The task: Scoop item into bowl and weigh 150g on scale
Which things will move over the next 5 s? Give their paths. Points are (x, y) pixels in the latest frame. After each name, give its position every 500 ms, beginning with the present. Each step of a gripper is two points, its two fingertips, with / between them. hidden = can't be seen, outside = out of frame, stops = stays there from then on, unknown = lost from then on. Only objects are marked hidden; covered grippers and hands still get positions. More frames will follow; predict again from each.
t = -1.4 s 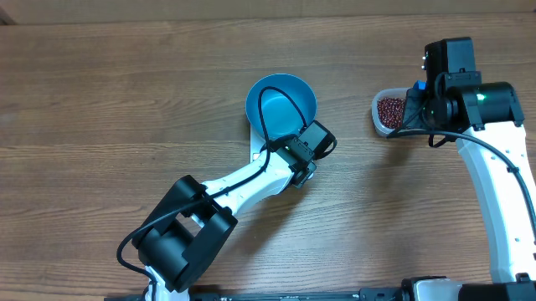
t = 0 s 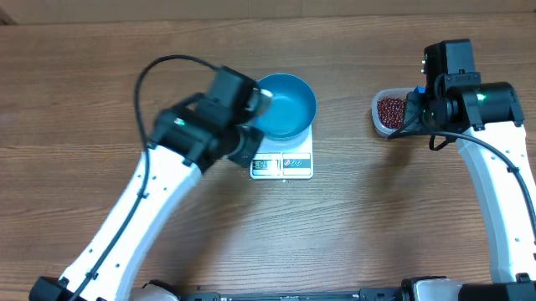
blue measuring scoop: (424, 100) (429, 91) (434, 81) (437, 75) (416, 107) hidden hidden (407, 115) stops
robot's left gripper: (248, 141)/(248, 141) (224, 141)/(260, 161) stops
robot's right gripper: (423, 119)/(423, 119) (423, 121)/(423, 121) (426, 117)/(426, 117) (432, 107)/(432, 107) (424, 106)/(424, 106) (423, 106)/(423, 106) (415, 111)/(415, 111) (410, 117)/(410, 117) (396, 124)/(396, 124) (389, 126)/(389, 126) (392, 123)/(392, 123)

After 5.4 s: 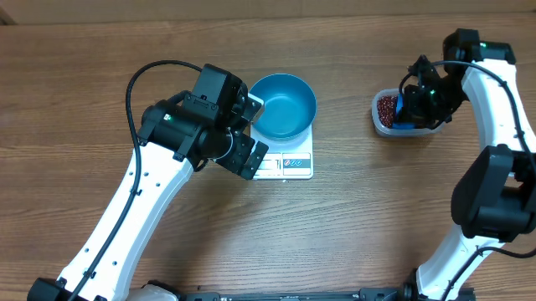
robot's right gripper: (397, 122)/(397, 122) (407, 124)/(407, 124) (403, 127)/(403, 127) (401, 131)/(401, 131) (405, 129)/(405, 129) (406, 131)/(406, 131) (406, 130)/(406, 130) (408, 136)/(408, 136) (406, 132)/(406, 132) (407, 130)/(407, 130) (417, 130)/(417, 130)

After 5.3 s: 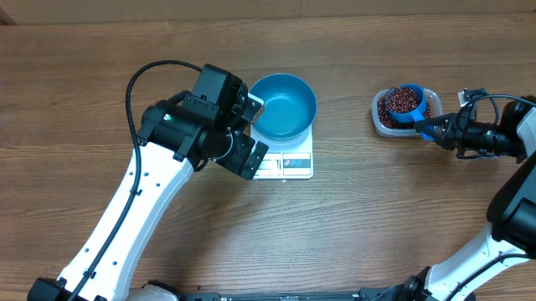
blue measuring scoop: (408, 106) (415, 111) (421, 106) (356, 91) (314, 81) (308, 81) (302, 87) (295, 100) (298, 98) (295, 100) (296, 93)
robot's right gripper: (416, 126)/(416, 126) (426, 131)/(426, 131) (431, 130)/(431, 130) (377, 117)/(377, 117) (328, 100)/(328, 100) (317, 100)/(317, 100) (320, 104)/(320, 104) (319, 107)/(319, 107) (321, 103)/(321, 103) (314, 105)/(314, 105) (314, 98)/(314, 98)

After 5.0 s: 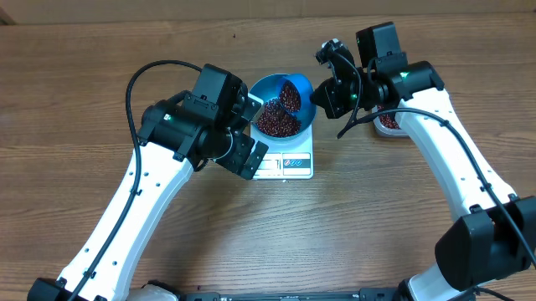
blue measuring scoop: (296, 93) (295, 89) (296, 85) (297, 86) (297, 86) (298, 85) (367, 47) (384, 75) (402, 103) (407, 115) (406, 115)
robot's right gripper: (314, 98)/(314, 98) (309, 98)/(309, 98) (310, 98)/(310, 98) (306, 99)/(306, 99) (306, 99)/(306, 99) (306, 99)/(306, 99) (388, 70)/(388, 70) (418, 110)/(418, 110) (411, 114)/(411, 114) stops

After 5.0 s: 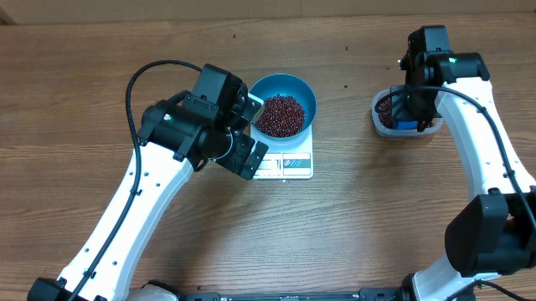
blue measuring scoop: (406, 115) (399, 115) (399, 114) (400, 112) (402, 111) (405, 110) (412, 108) (405, 96) (354, 71) (311, 77) (303, 78)
robot's right gripper: (407, 114)/(407, 114) (393, 115)/(393, 115) (392, 115)/(392, 115) (399, 111)/(399, 111) (409, 111)/(409, 111) (419, 114)/(419, 114) (433, 115)/(433, 115) (432, 107)/(432, 107) (367, 79)/(367, 79) (326, 89)/(326, 89) (323, 91)/(323, 91)

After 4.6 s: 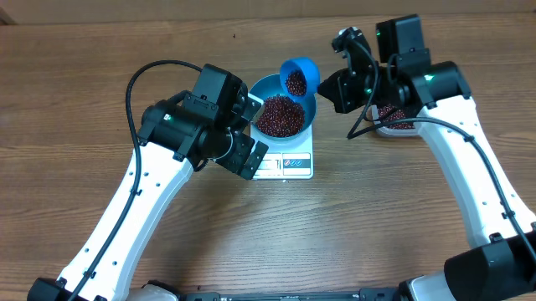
blue measuring scoop: (302, 79) (304, 78) (300, 80) (298, 81) (299, 82) (298, 78) (297, 74) (298, 79) (298, 84) stops
robot's right gripper: (322, 90)/(322, 90) (322, 91)/(322, 91) (317, 94)/(317, 94) (316, 94)/(316, 94) (316, 95)/(316, 95) (316, 95)/(316, 95) (315, 86)/(315, 86) (316, 95)/(316, 95) (316, 99)/(316, 99) (315, 96)/(315, 96) (315, 101)/(315, 101)

